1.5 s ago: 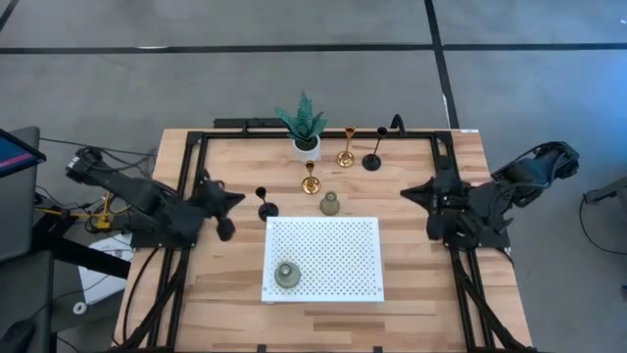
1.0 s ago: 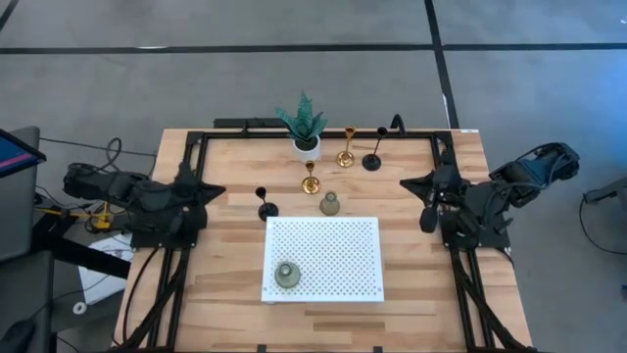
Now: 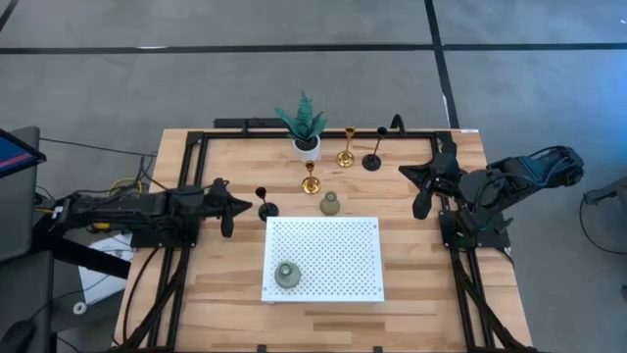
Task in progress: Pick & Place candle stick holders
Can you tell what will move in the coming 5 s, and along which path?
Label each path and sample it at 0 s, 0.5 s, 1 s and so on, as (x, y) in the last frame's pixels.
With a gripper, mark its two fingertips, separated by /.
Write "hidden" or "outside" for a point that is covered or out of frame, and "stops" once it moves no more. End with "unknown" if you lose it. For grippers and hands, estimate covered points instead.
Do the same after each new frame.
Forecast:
short black candlestick holder: (266, 205) (266, 205) (266, 205) (266, 205) (266, 205) (266, 204) (264, 200) (262, 192) (259, 181) (277, 158) (308, 179)
left gripper: (253, 204)/(253, 206) (256, 203)/(257, 209) (260, 202)/(262, 212) (263, 201)/(266, 214) (268, 202)/(269, 212) (269, 203)/(270, 208) (269, 202)/(269, 205) (268, 196)/(268, 200) (264, 185)/(264, 189) (282, 162)/(282, 166) (312, 184)/(312, 188)
right gripper: (399, 168)/(399, 170) (399, 168)/(399, 170) (399, 168)/(399, 170) (399, 168)/(399, 170) (399, 168)/(399, 170) (399, 168)/(399, 170) (399, 168)/(399, 170) (399, 168)/(399, 170) (399, 168)/(399, 170) (394, 165)/(394, 168) (356, 175)/(356, 177)

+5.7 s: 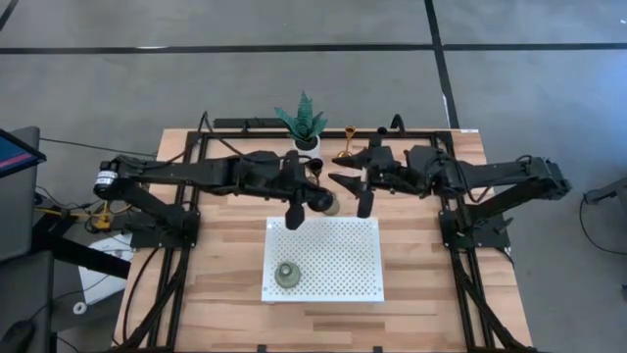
short black candlestick holder: (319, 186) (329, 189) (334, 189) (335, 189) (336, 185) (339, 180) (341, 190) (337, 213) (326, 238) (319, 257) (322, 267)
left gripper: (325, 191)/(324, 195) (334, 194)/(333, 198) (339, 194)/(338, 198) (340, 194)/(339, 198) (338, 188)/(337, 194) (332, 182)/(331, 189) (316, 166)/(316, 174) (307, 146)/(310, 161) (288, 125)/(295, 143) (268, 110)/(277, 128) (263, 108)/(271, 126)
right gripper: (331, 160)/(328, 176) (331, 164)/(328, 182) (330, 167)/(327, 184) (327, 172)/(326, 179) (330, 169)/(330, 175) (337, 166)/(337, 172) (340, 176)/(339, 181) (334, 199)/(333, 205) (321, 224)/(319, 230) (314, 243)/(311, 249) (318, 252)/(315, 258)

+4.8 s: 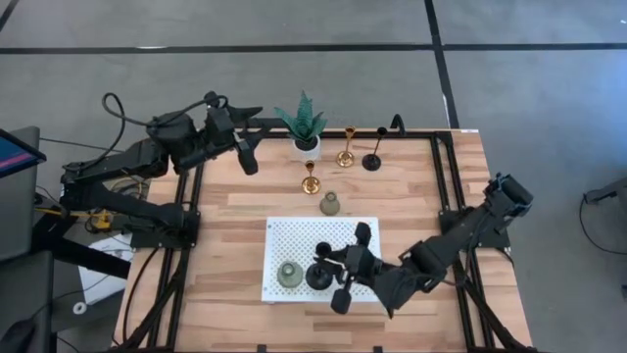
left gripper: (263, 108)/(271, 126) (263, 108)/(271, 126) (263, 108)/(271, 126) (264, 109)/(272, 127) (271, 114)/(280, 132) (274, 116)/(282, 135) (276, 119)/(283, 137) stops
right gripper: (316, 252)/(313, 258) (321, 251)/(318, 257) (319, 253)/(316, 259) (315, 249)/(312, 256) (315, 251)/(312, 258) (324, 254)/(321, 267) (332, 256)/(329, 277) (346, 263)/(341, 279) (362, 261)/(357, 273) (377, 234)/(375, 249) (393, 195)/(392, 216)

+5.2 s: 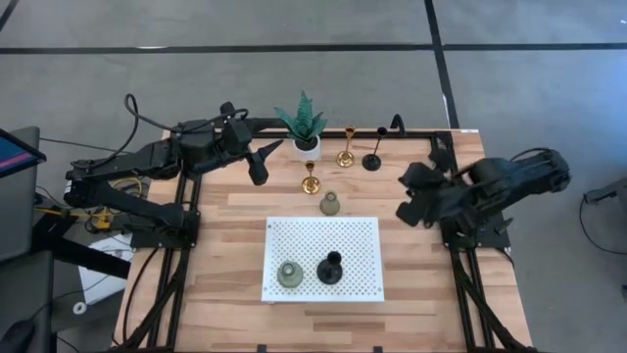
tall black candlestick holder: (374, 151) (374, 151) (374, 151) (374, 151) (374, 151) (374, 151) (374, 151) (375, 151) (381, 150) (387, 152) (378, 171)
right gripper: (399, 179)/(399, 203) (396, 186)/(396, 193) (386, 179)/(386, 182) (375, 166)/(375, 169) (380, 145)/(371, 159) (382, 138)/(372, 157) (377, 137)/(370, 151) (374, 136)/(369, 145) (381, 134)/(379, 139) (388, 134)/(386, 140) (377, 150)/(375, 156)

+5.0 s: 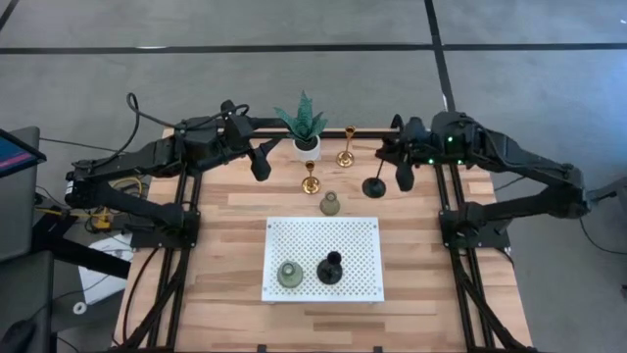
tall black candlestick holder: (378, 171) (371, 187) (362, 203) (344, 210) (331, 215) (330, 218) (330, 221) (330, 219) (330, 223) stops
right gripper: (377, 150)/(375, 156) (370, 169)/(368, 174) (360, 186)/(359, 191) (339, 194)/(338, 200) (324, 198)/(322, 204) (322, 201)/(320, 207) (320, 205)/(318, 211) (321, 204)/(319, 210) (321, 206)/(319, 212) (321, 206)/(319, 216) (327, 204)/(324, 219)

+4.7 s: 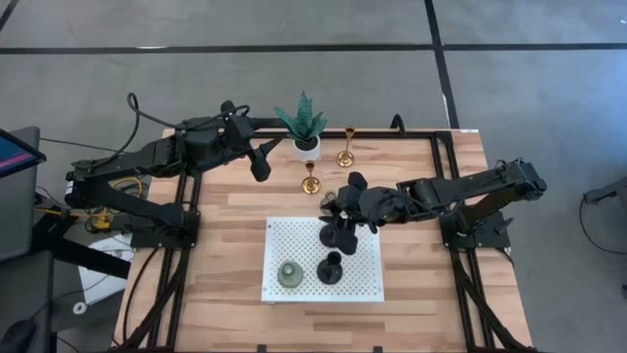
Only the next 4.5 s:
right gripper: (321, 206)/(318, 218) (331, 203)/(328, 220) (338, 202)/(335, 224) (337, 201)/(334, 223) (342, 205)/(339, 226) (359, 218)/(357, 238) (367, 196)/(363, 211) (382, 190)/(380, 199) (396, 185)/(396, 189) (395, 191)/(395, 194)

